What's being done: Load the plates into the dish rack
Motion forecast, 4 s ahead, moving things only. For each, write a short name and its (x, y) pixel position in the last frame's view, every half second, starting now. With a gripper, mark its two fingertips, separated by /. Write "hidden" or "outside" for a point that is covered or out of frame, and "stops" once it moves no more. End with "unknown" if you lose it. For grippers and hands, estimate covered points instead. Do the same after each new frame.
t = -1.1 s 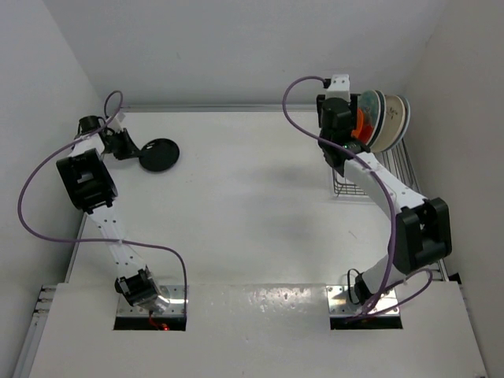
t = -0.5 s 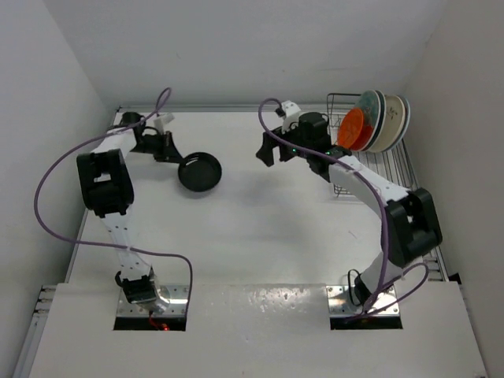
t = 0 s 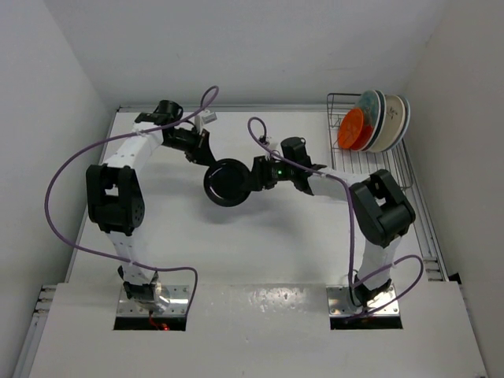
small black plate: (228, 182) (265, 167) (339, 130) (336, 131) (339, 131) (343, 128) stops
robot's left gripper: (218, 165)/(218, 165) (196, 144)/(212, 153) (139, 135)/(164, 139) (131, 145)/(155, 146) (132, 144)/(156, 145) (131, 143)/(155, 144) (138, 150)/(164, 155) (154, 174)/(178, 181) (155, 177)/(180, 184)
robot's right gripper: (241, 187)/(246, 186) (264, 161)/(265, 161) (361, 103)/(362, 103) (357, 123)/(358, 123) (348, 132)/(354, 133) (351, 107)/(381, 114) (351, 207)/(379, 218) (346, 227)/(370, 244) (345, 228)/(369, 246)

